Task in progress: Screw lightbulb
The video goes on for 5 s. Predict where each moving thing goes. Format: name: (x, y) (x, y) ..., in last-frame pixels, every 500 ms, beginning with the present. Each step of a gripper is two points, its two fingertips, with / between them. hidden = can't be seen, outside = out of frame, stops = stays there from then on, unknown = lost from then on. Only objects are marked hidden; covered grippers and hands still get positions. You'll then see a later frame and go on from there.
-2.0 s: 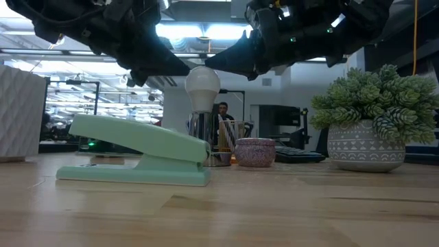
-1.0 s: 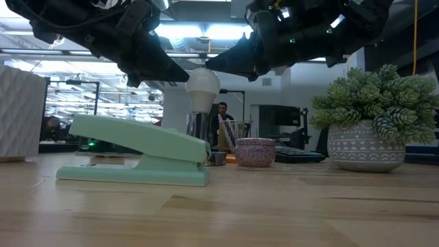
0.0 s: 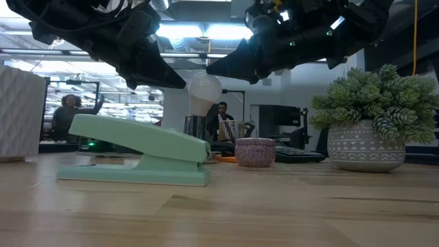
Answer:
robot's left gripper: (183, 84)/(183, 84) (182, 85)/(182, 85) (182, 85)/(182, 85) (182, 85)/(182, 85) (181, 81)/(181, 81) (174, 102)/(174, 102) (181, 118)/(181, 118) (181, 120)/(181, 120) (186, 116)/(186, 116) (190, 113)/(190, 113) (190, 114)/(190, 114)
robot's right gripper: (209, 71)/(209, 72) (208, 70)/(208, 70) (203, 68)/(204, 68) (204, 59)/(204, 59) (215, 59)/(215, 59) (214, 62)/(214, 62) (215, 64)/(215, 64) (209, 73)/(209, 74) (209, 72)/(209, 72) (208, 70)/(208, 70) (210, 79)/(210, 79)

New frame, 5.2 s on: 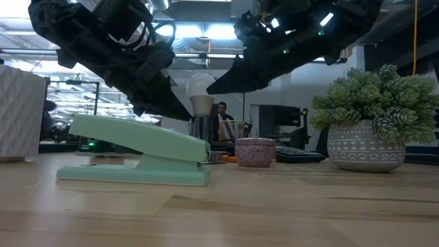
robot's left gripper: (188, 116)/(188, 116) (186, 118)/(186, 118) (185, 99)/(185, 99) (188, 83)/(188, 83) (187, 83)/(187, 83) (187, 84)/(187, 84) (185, 86)/(185, 86) (182, 89)/(182, 89) (183, 90)/(183, 90) (182, 90)/(182, 90) (176, 82)/(176, 82)
robot's right gripper: (209, 91)/(209, 91) (213, 98)/(213, 98) (226, 83)/(227, 83) (221, 83)/(221, 83) (217, 89)/(217, 89) (218, 93)/(218, 93) (218, 93)/(218, 93) (217, 92)/(217, 92) (216, 91)/(217, 91) (222, 100)/(222, 100) (222, 95)/(222, 95)

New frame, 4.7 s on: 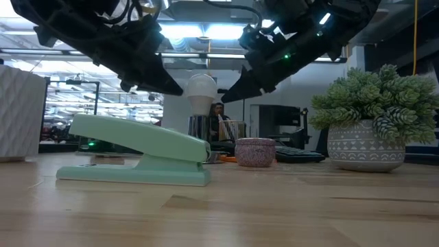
robot's left gripper: (180, 91)/(180, 91) (179, 77)/(179, 77) (188, 75)/(188, 75) (189, 82)/(189, 82) (187, 85)/(187, 85) (183, 89)/(183, 89) (182, 88)/(182, 88) (179, 70)/(179, 70) (187, 72)/(187, 72) (188, 74)/(188, 74) (189, 77)/(189, 77)
robot's right gripper: (224, 100)/(224, 100) (218, 87)/(218, 87) (217, 87)/(217, 87) (218, 90)/(218, 90) (217, 90)/(217, 91) (216, 89)/(216, 89) (215, 87)/(215, 87) (224, 77)/(224, 77) (225, 77)/(225, 77) (221, 77)/(221, 77) (215, 83)/(216, 83)

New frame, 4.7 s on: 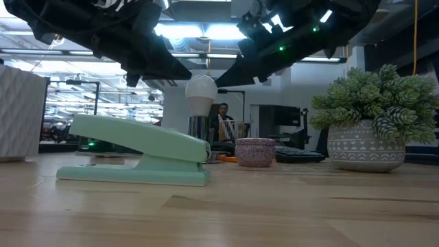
robot's left gripper: (188, 74)/(188, 74) (189, 78)/(189, 78) (186, 82)/(186, 82) (184, 83)/(184, 83) (184, 83)/(184, 83) (183, 62)/(183, 62) (186, 68)/(186, 68) (189, 79)/(189, 79) (188, 80)/(188, 80) (183, 87)/(183, 87) (183, 72)/(183, 72)
robot's right gripper: (217, 84)/(217, 84) (214, 83)/(214, 83) (214, 83)/(214, 83) (212, 81)/(212, 81) (211, 75)/(211, 75) (218, 65)/(218, 65) (218, 74)/(219, 74) (216, 82)/(216, 83) (215, 83)/(216, 83) (213, 80)/(213, 80) (214, 61)/(214, 62)

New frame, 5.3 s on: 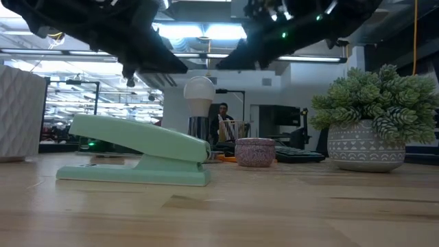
robot's left gripper: (185, 69)/(185, 69) (186, 86)/(186, 86) (182, 89)/(182, 89) (182, 85)/(182, 85) (182, 62)/(182, 62) (180, 71)/(180, 71) (185, 81)/(185, 81) (185, 85)/(185, 85) (183, 89)/(183, 89) (183, 72)/(183, 72) (187, 76)/(187, 76)
robot's right gripper: (218, 67)/(218, 67) (214, 86)/(215, 86) (213, 86)/(213, 86) (212, 76)/(212, 76) (220, 64)/(220, 64) (216, 87)/(216, 88) (214, 85)/(215, 85) (213, 84)/(213, 84) (211, 80)/(211, 80) (213, 57)/(213, 58) (214, 77)/(214, 77)

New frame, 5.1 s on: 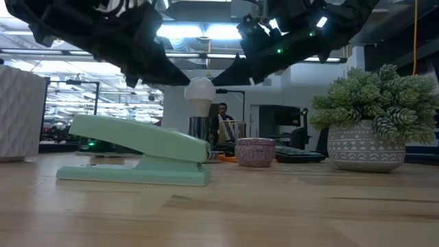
robot's left gripper: (187, 81)/(187, 81) (185, 87)/(185, 87) (181, 90)/(181, 90) (181, 89)/(181, 89) (180, 68)/(180, 68) (182, 80)/(182, 80) (189, 84)/(189, 84) (184, 87)/(184, 87) (183, 89)/(183, 89) (181, 71)/(181, 71) (186, 63)/(186, 63)
robot's right gripper: (213, 82)/(214, 82) (211, 87)/(212, 88) (210, 86)/(211, 86) (206, 70)/(206, 70) (215, 65)/(215, 65) (214, 85)/(215, 85) (213, 84)/(213, 84) (213, 83)/(213, 83) (205, 62)/(205, 63) (209, 55)/(209, 55) (221, 73)/(222, 73)

